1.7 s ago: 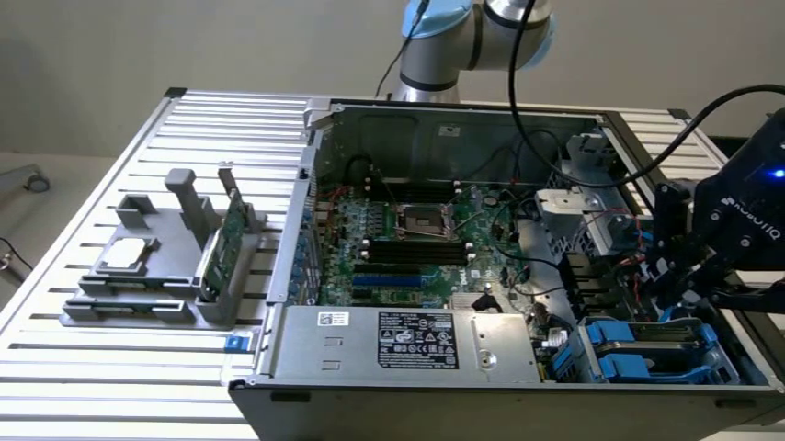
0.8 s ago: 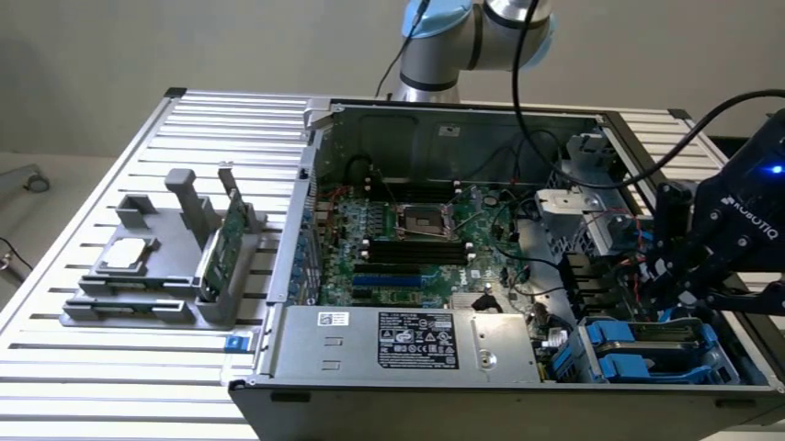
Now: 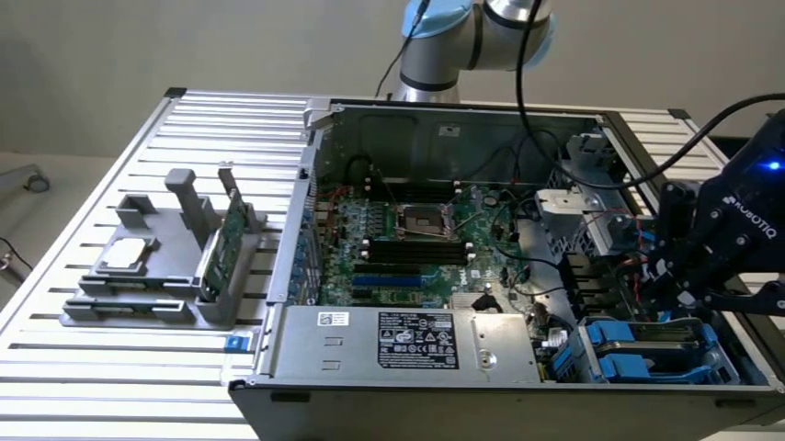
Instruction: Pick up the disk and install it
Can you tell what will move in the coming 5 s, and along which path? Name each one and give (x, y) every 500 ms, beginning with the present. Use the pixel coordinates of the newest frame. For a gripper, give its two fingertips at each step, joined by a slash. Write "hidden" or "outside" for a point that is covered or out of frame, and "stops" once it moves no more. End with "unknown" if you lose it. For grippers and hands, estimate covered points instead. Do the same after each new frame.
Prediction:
gripper: (660, 305)/(656, 298) (661, 306)/(656, 300) (662, 309)/(658, 302) (664, 313)/(660, 306) (663, 315)/(659, 308) (663, 317)/(659, 310) (666, 319)/(661, 313) stops

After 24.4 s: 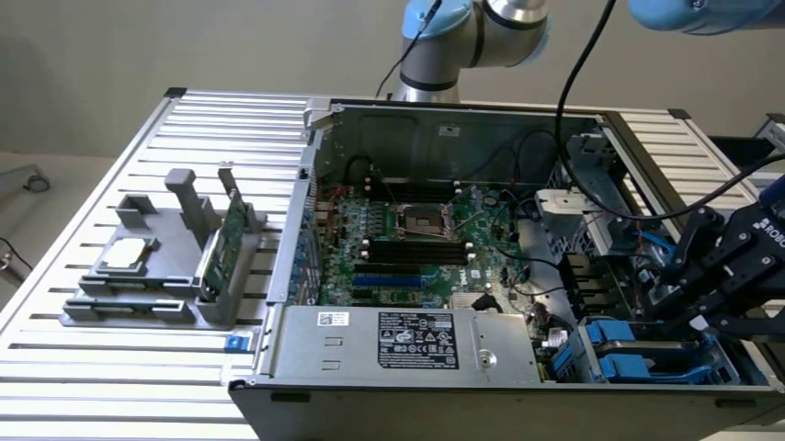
gripper: (667, 331)/(662, 321) (679, 339)/(659, 306) (690, 338)/(662, 293) (697, 333)/(665, 284) (705, 325)/(672, 276) (711, 317)/(677, 268) (714, 311)/(679, 262) (704, 311)/(670, 262) (699, 312)/(666, 263) stops

